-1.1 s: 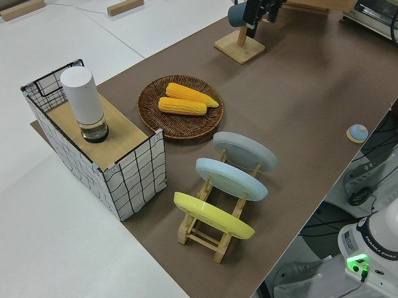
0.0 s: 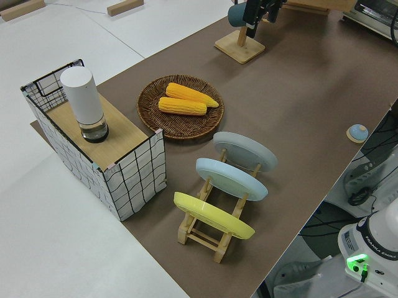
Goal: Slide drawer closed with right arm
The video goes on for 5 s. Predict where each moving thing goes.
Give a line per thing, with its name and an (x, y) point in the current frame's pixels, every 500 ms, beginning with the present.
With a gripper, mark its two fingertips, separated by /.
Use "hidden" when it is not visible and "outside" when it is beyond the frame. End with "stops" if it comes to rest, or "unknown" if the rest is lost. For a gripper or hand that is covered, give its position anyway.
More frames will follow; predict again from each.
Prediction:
right gripper: outside outside outside outside outside outside (337, 3)/(340, 4) (331, 7)/(333, 8) (324, 11)/(326, 12) (324, 8)/(326, 9) (326, 3)/(328, 4)

